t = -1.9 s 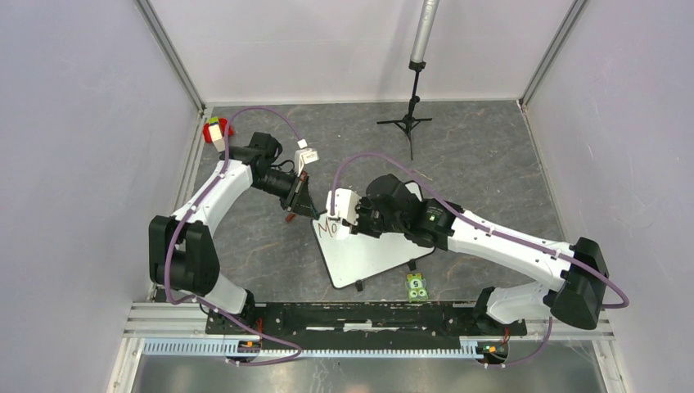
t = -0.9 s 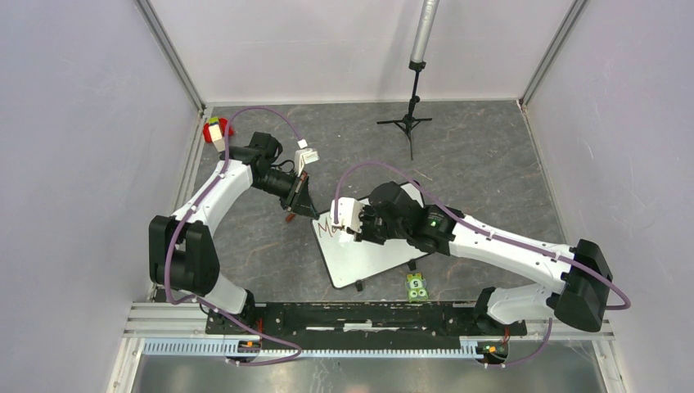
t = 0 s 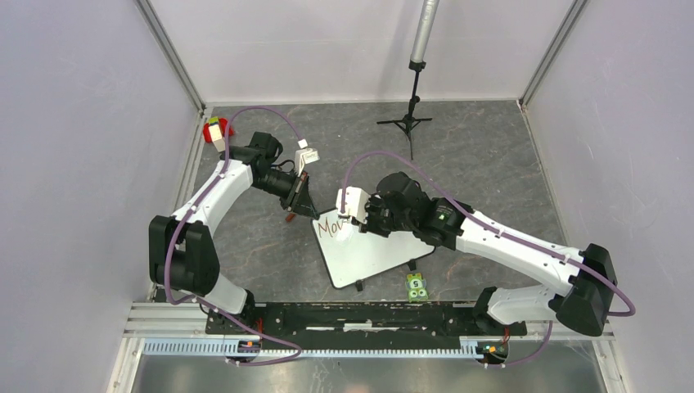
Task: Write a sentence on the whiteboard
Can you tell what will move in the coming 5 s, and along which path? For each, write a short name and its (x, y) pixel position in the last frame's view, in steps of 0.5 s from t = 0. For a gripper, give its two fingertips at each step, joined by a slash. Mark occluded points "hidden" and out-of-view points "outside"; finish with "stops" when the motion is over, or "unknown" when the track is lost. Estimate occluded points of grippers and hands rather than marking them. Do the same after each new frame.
whiteboard marker: (358, 220) (357, 224) (357, 225) (360, 222) (357, 221) (360, 226) (365, 223) (371, 219) (377, 214) stops
robot's right gripper: (358, 222)/(359, 219) (359, 222)/(360, 220) (362, 223)/(362, 220) (365, 220)/(365, 217) (361, 219)/(362, 216) (363, 226)/(363, 224) (367, 225)/(367, 222) (372, 220)/(372, 217) (376, 214)/(376, 212) stops

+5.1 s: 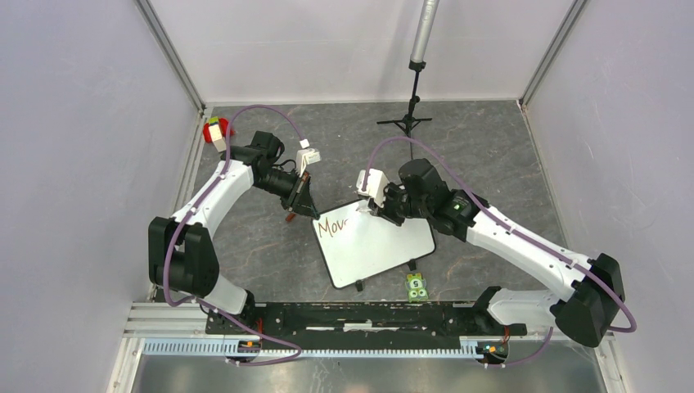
robot's right gripper: (372, 210)/(373, 208) (376, 219)/(376, 217) (374, 231)/(374, 229) (370, 218)/(370, 216) (374, 213)/(375, 211) (377, 213)/(378, 210) (378, 213)/(378, 211) (378, 217)/(378, 214) (378, 217)/(379, 214) (377, 213)/(378, 211) (378, 222)/(379, 219)

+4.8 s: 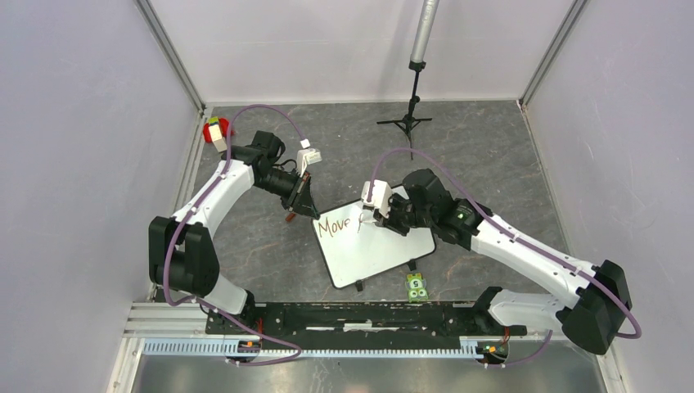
whiteboard marker: (380, 221) (381, 218) (382, 215) (385, 209) (395, 215) (396, 217) (395, 221) (391, 216) stops
robot's right gripper: (377, 220)/(378, 218) (381, 220)/(382, 218) (378, 214)/(379, 212) (380, 206)/(380, 203) (393, 217)/(394, 214) (392, 217)/(393, 215) (392, 221)/(393, 219) (386, 214)/(386, 211) stops

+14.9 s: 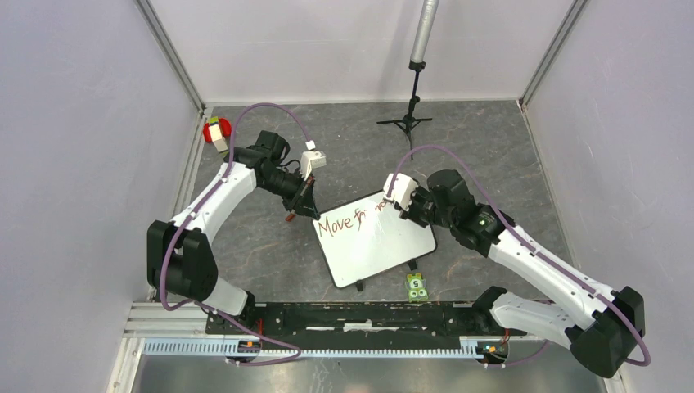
robot's right gripper: (401, 206)/(402, 203) (405, 212)/(406, 209) (404, 205)/(405, 203) (404, 204)/(405, 202) (406, 211)/(407, 209) (406, 204)/(407, 202) (410, 205)/(411, 202) (412, 204)/(413, 202) (409, 203)/(410, 200) (410, 207)/(411, 205) (415, 201)/(416, 199)

